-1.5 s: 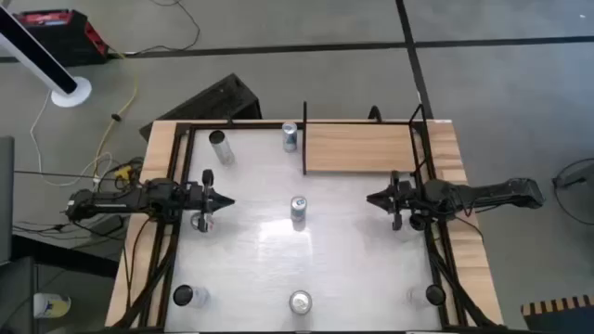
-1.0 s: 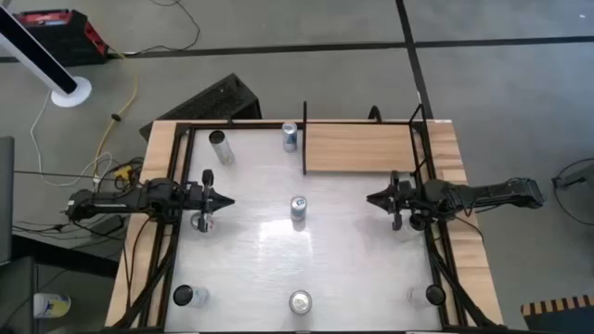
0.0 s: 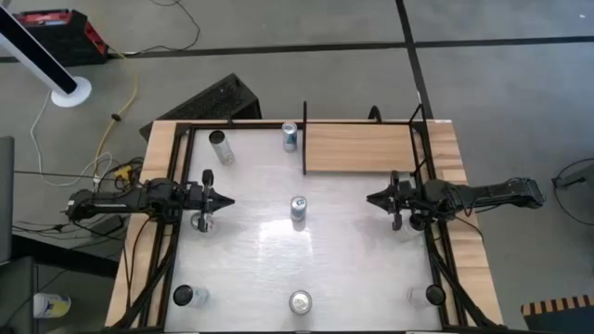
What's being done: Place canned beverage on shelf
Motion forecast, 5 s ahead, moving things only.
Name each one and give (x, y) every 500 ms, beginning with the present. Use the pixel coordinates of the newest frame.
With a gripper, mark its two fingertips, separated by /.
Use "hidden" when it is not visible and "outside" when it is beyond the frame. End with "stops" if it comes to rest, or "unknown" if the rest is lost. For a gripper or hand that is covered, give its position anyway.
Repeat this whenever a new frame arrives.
robot's left gripper: (235, 203)/(235, 203) (235, 202)/(235, 202) (235, 202)/(235, 202) (235, 202)/(235, 202) (235, 202)/(235, 202) (233, 195)/(233, 195) (231, 182)/(231, 182) (244, 186)/(244, 186) (236, 182)/(237, 192) (232, 195)/(230, 214) (233, 196)/(230, 216)
robot's right gripper: (366, 199)/(366, 196) (366, 199)/(366, 196) (366, 199)/(366, 196) (366, 199)/(366, 196) (367, 195)/(367, 193) (371, 187)/(371, 184) (358, 187)/(358, 183) (316, 205)/(316, 201) (293, 214)/(293, 201) (296, 220)/(298, 195) (303, 289)/(293, 264)

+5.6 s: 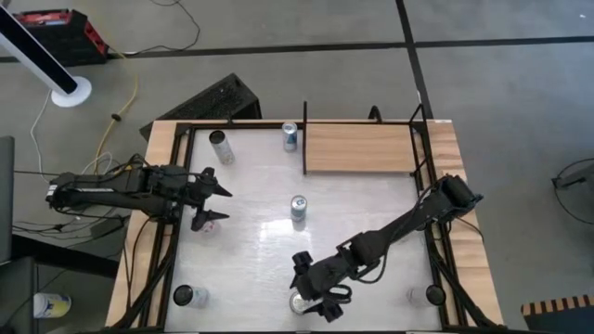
silver soda can with red lettering: (300, 302) (300, 302) (300, 302) (300, 302) (303, 309) (302, 304) (302, 299) (302, 298) (302, 298) (302, 295) (306, 289)
robot's right gripper: (303, 313)/(290, 289) (303, 314)/(291, 291) (310, 311)/(296, 288) (309, 314)/(295, 292) (304, 318)/(290, 296) (297, 308)/(286, 284) (299, 314)/(287, 289) (301, 315)/(292, 289) (301, 314)/(293, 288) (300, 310)/(293, 285) (307, 301)/(300, 280)

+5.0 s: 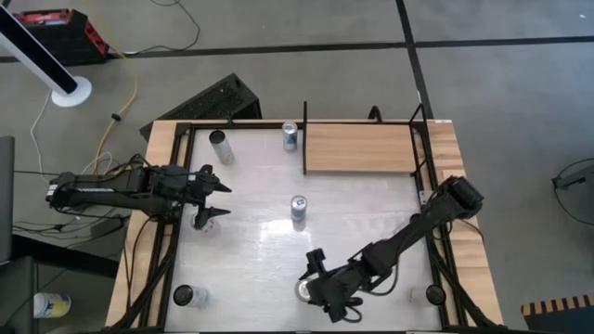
silver soda can with red lettering: (306, 289) (327, 233) (330, 169) (325, 135) (324, 125) stops
robot's left gripper: (232, 192)/(231, 211) (232, 192)/(231, 211) (232, 190)/(232, 209) (231, 187)/(232, 206) (231, 187)/(232, 206) (231, 187)/(232, 206) (231, 187)/(232, 206) (226, 196)/(227, 215) (201, 201)/(210, 218) (200, 207)/(208, 225) (200, 209)/(208, 227)
robot's right gripper: (307, 301)/(300, 280) (332, 244)/(327, 222) (325, 166)/(327, 146) (318, 131)/(321, 114) (320, 124)/(322, 109) (320, 127)/(322, 110) (315, 116)/(319, 98) (325, 163)/(324, 141) (335, 225)/(332, 198) (334, 260)/(332, 233) (331, 262)/(330, 235)

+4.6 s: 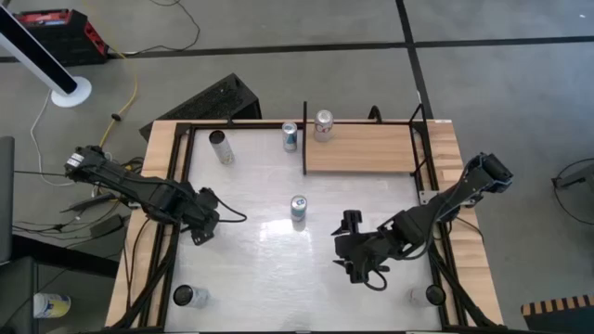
robot's left gripper: (200, 208)/(208, 226) (200, 209)/(208, 227) (200, 213)/(207, 230) (202, 214)/(207, 230) (240, 226)/(241, 243) (287, 250)/(283, 270) (312, 246)/(306, 264) (312, 247)/(305, 268) (313, 244)/(306, 266) (294, 240)/(286, 263) (268, 222)/(262, 248)
robot's right gripper: (333, 260)/(332, 234) (330, 264)/(329, 237) (331, 269)/(330, 242) (333, 268)/(331, 241) (343, 259)/(342, 234) (362, 238)/(363, 215) (367, 225)/(370, 203) (368, 225)/(371, 202) (368, 225)/(370, 202) (365, 227)/(368, 204) (356, 223)/(359, 200)

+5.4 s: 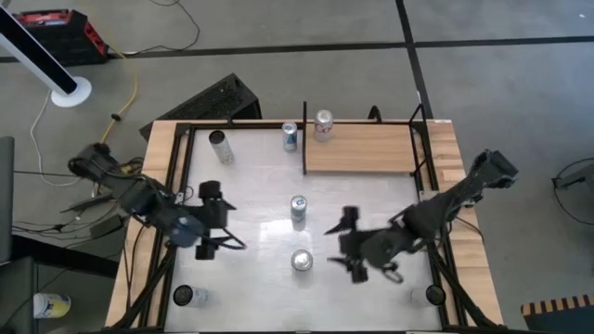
silver soda can with red lettering: (302, 262) (302, 262) (302, 262) (301, 262) (302, 255) (311, 219) (320, 183) (323, 158) (323, 155) stops
robot's left gripper: (238, 210)/(236, 235) (224, 206)/(221, 228) (215, 193)/(213, 215) (212, 190)/(209, 211) stops
robot's right gripper: (326, 257)/(324, 233) (293, 271)/(290, 247) (300, 270)/(299, 245) (300, 271)/(300, 247) (298, 274)/(298, 250) (317, 260)/(316, 239) (322, 194)/(323, 174) (320, 158)/(321, 142) (319, 155)/(321, 140) stops

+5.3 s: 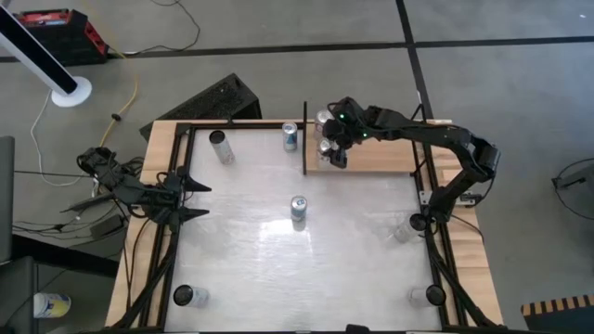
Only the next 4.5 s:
robot's right gripper: (322, 154)/(325, 137) (319, 151)/(323, 134) (328, 144)/(332, 126) (344, 209)/(346, 188) (335, 282)/(334, 256) (322, 283)/(324, 258) (303, 278)/(306, 255) (298, 269)/(302, 247) (288, 221)/(298, 201) (290, 211)/(301, 193)

